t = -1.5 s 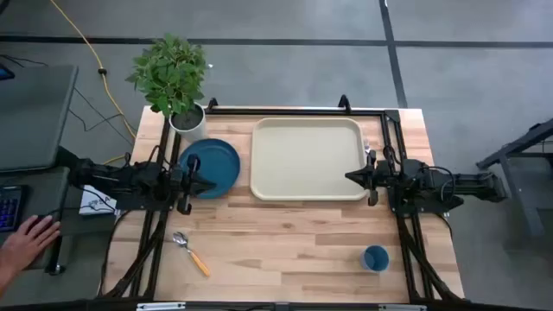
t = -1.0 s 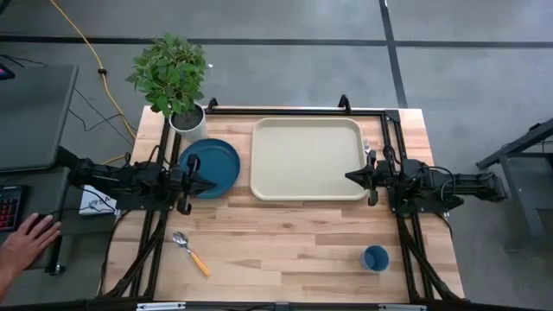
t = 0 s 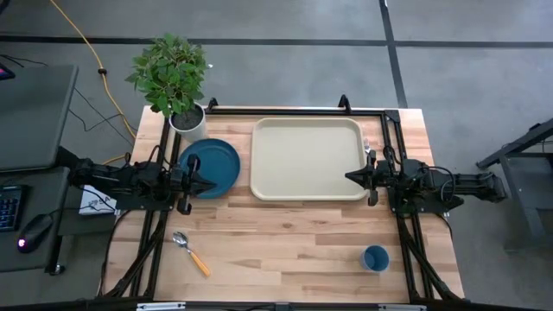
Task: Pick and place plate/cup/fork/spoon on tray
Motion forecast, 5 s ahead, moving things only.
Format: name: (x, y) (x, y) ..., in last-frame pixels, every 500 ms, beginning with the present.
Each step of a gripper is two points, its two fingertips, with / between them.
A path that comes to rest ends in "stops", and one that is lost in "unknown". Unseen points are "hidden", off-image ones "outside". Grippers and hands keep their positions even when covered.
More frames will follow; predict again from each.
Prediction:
robot's right gripper: (345, 175)/(345, 175) (345, 175)/(345, 175) (345, 175)/(345, 175) (345, 175)/(345, 175) (345, 175)/(345, 175) (345, 175)/(345, 175) (345, 175)/(345, 175) (345, 175)/(345, 175) (345, 175)/(345, 175) (382, 133)/(382, 133) (360, 211)/(364, 207)

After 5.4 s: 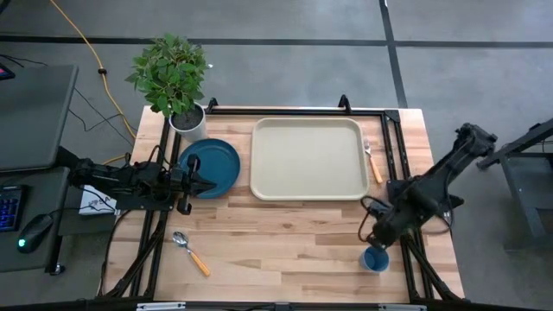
blue cup: (374, 258) (374, 258) (360, 216) (345, 173) (343, 155) (344, 142) (345, 130) (343, 129) (346, 126) stops
robot's right gripper: (381, 242)/(389, 235) (377, 251)/(385, 245) (380, 251)/(382, 249) (357, 184)/(357, 184) (354, 123)/(354, 123) (356, 128)/(356, 128) (354, 131)/(354, 131) (353, 129)/(354, 129) (353, 121)/(360, 121) (359, 116)/(365, 114) (358, 143)/(356, 141)

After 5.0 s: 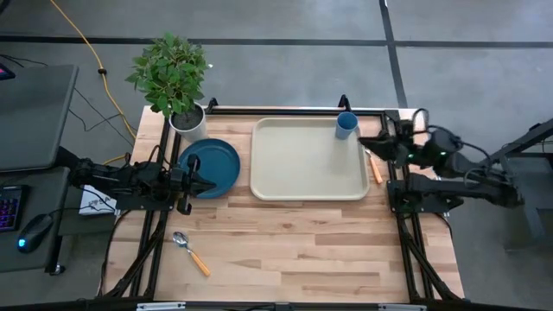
blue plate: (209, 168) (209, 168) (209, 168) (209, 168) (209, 168) (209, 168) (209, 168) (209, 168) (208, 168) (216, 164) (238, 157)
robot's left gripper: (216, 187)/(216, 187) (213, 183)/(213, 183) (214, 182)/(214, 182) (215, 178)/(215, 178) (215, 176)/(215, 176) (212, 165)/(212, 165) (214, 186)/(215, 190) (209, 194)/(211, 207) (207, 192)/(212, 204) (216, 197)/(216, 198) (227, 188)/(227, 188)
robot's right gripper: (358, 143)/(356, 141) (326, 190)/(326, 190) (324, 194)/(324, 194) (335, 195)/(335, 195) (338, 177)/(338, 177) (339, 172)/(339, 172) stops

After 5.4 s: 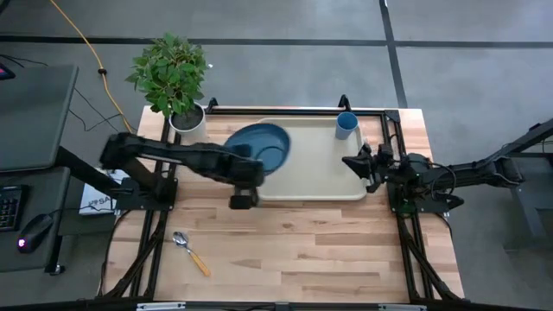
blue plate: (257, 150) (306, 161) (302, 157) stops
robot's left gripper: (255, 179)/(255, 179) (295, 189)/(295, 189) (291, 181)/(291, 181) (293, 181)/(292, 184) (292, 187)/(291, 197) (287, 131)/(284, 143) (265, 135)/(260, 143) stops
robot's right gripper: (342, 159)/(342, 159) (350, 152)/(350, 152) (350, 152)/(350, 152) (350, 152)/(350, 152) (354, 145)/(354, 144) (357, 122)/(366, 120) (368, 164)/(380, 164) (371, 159)/(379, 161) (370, 164)/(378, 164) (370, 166)/(373, 166) (377, 165)/(378, 164)

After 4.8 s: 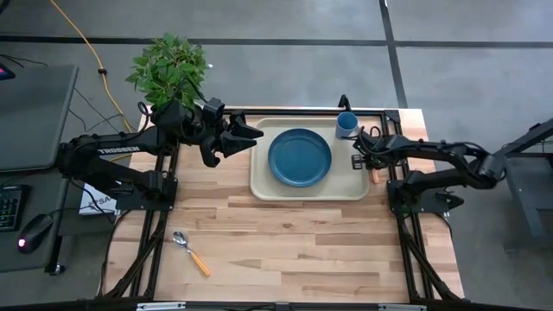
blue plate: (300, 157) (300, 157) (300, 157) (300, 157) (300, 157) (300, 157) (300, 157) (306, 157) (313, 156) stops
fork with orange handle: (372, 161) (379, 150) (359, 118) (351, 120) (348, 121) (348, 120) (348, 120) (347, 119) (347, 119) (346, 118) (324, 127)
robot's left gripper: (262, 134)/(257, 142) (262, 134)/(257, 142) (265, 133)/(261, 140) (269, 160)/(270, 162) (264, 160)/(264, 160) (261, 158)/(261, 158) (261, 163)/(261, 163) (272, 166)/(272, 166) (284, 167)/(284, 167) (277, 157)/(277, 157) (274, 155)/(274, 155)
robot's right gripper: (373, 166)/(374, 165) (380, 155)/(381, 155) (359, 127)/(360, 126) (346, 128)/(347, 128) (346, 128)/(347, 127) (346, 127)/(347, 127) (345, 125)/(346, 125) (345, 125)/(346, 125) (345, 125)/(346, 125) (344, 126)/(345, 125) (331, 120)/(332, 120)

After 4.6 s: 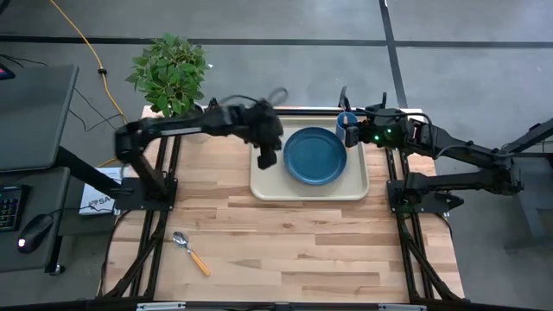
fork with orange handle: (346, 118) (319, 129) (292, 139) (279, 143) (275, 143) (273, 146) (270, 154) (277, 176) (279, 172) (280, 176) (284, 183)
robot's left gripper: (281, 149)/(281, 149) (270, 160)/(270, 160) (279, 165)/(276, 174) (284, 167)/(283, 177) (291, 166)/(290, 172) (290, 168)/(290, 169) (267, 193)/(266, 194) (272, 213)/(271, 213) (275, 207)/(274, 207) (276, 208)/(275, 208) (282, 197)/(277, 198)
robot's right gripper: (344, 125)/(345, 125) (324, 121)/(325, 120) (282, 147)/(282, 146) (278, 149)/(278, 148) (275, 153)/(275, 152) (275, 155)/(275, 152) (291, 154)/(290, 145) (293, 163)/(288, 153) (291, 161)/(288, 153) (290, 159)/(289, 156) (301, 156)/(301, 156)

